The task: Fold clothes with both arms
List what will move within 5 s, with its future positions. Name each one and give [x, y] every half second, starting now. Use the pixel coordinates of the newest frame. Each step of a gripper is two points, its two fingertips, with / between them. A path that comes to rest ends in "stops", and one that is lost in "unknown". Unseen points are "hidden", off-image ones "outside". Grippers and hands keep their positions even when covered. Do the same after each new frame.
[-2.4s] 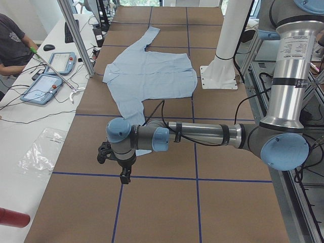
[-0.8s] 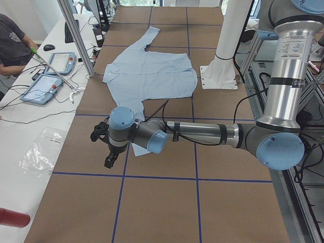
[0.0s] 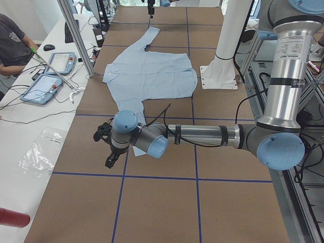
robot's right gripper: [152, 19]/[150, 15] [151, 24]/[148, 21] [151, 27]/[148, 24] [152, 28]/[150, 25] [153, 29]/[150, 26] [152, 29]/[150, 26] [152, 29]/[151, 27] [151, 28]/[151, 28] [149, 25]/[149, 25] [145, 20]/[145, 20] [144, 14]/[144, 14]

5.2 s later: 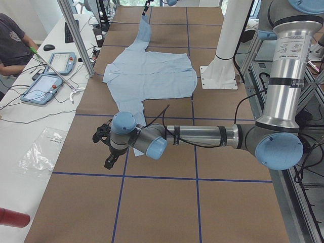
robot's left gripper: [111, 166]/[121, 151] [111, 167]/[122, 152] [111, 167]/[121, 152] [111, 168]/[121, 153] [110, 170]/[121, 156] [110, 171]/[121, 156] [110, 170]/[121, 156] [110, 171]/[121, 156] [109, 171]/[120, 156] [111, 163]/[119, 147] [131, 153]/[133, 138]
robot's right gripper: [144, 16]/[144, 16] [141, 30]/[141, 30] [140, 39]/[140, 39] [137, 45]/[137, 45] [133, 56]/[133, 56] [129, 67]/[129, 67] [127, 71]/[127, 71] [125, 75]/[125, 75] [123, 79]/[124, 74] [125, 73]/[126, 67] [134, 57]/[135, 51]

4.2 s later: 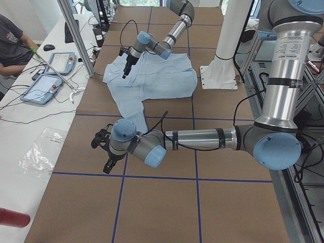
robot's left gripper: [109, 169]/[119, 154] [118, 159]/[123, 143] [143, 148]/[142, 134] [148, 152]/[146, 139] [147, 155]/[145, 144] [148, 154]/[146, 145] [149, 154]/[147, 146] stops
robot's right gripper: [124, 78]/[125, 72] [129, 67]/[130, 61] [141, 48]/[141, 42] [147, 39]/[146, 33] stops

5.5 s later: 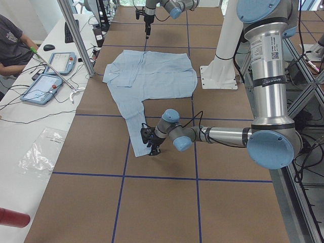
robot's left gripper: [150, 155]/[148, 147] [150, 155]/[148, 148] [150, 155]/[148, 148] [150, 154]/[149, 149] [150, 153]/[149, 150] [150, 153]/[149, 149] [150, 154]/[149, 149] [150, 153]/[149, 149] [149, 150]/[149, 150] [145, 138]/[145, 138] [128, 109]/[128, 109]

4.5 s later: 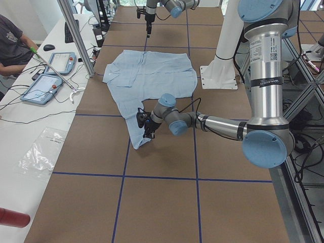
light blue shirt: [145, 83] [146, 81] [147, 79] [149, 78] [150, 76] stops
robot's left gripper: [145, 138]/[145, 138] [128, 109]/[128, 109] [121, 80]/[121, 80] [137, 60]/[137, 60] [147, 54]/[147, 54] [147, 50]/[147, 50] [140, 55]/[140, 55] [135, 52]/[135, 52] [130, 44]/[130, 44] [126, 44]/[126, 44] [119, 41]/[119, 41]
robot's right gripper: [148, 38]/[148, 32] [151, 38]/[151, 32] [155, 35]/[155, 29] [156, 32]/[155, 26] stops

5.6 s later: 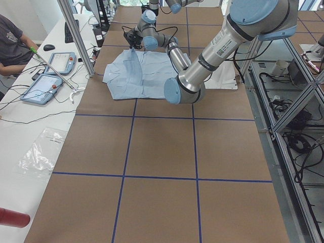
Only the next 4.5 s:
robot's left gripper: [131, 48]/[131, 48] [142, 54]/[142, 54] [145, 55]/[145, 55] [148, 54]/[146, 52] [151, 61]/[147, 51] [154, 65]/[151, 55] [161, 72]/[159, 62] [166, 80]/[164, 69] stops
robot's right gripper: [154, 31]/[154, 25] [154, 31]/[154, 25] [154, 30]/[154, 24] [154, 29]/[154, 23] [153, 29]/[153, 23] [154, 29]/[154, 23] [159, 36]/[160, 32] [171, 45]/[172, 40] [180, 51]/[180, 46] [185, 56]/[184, 51]

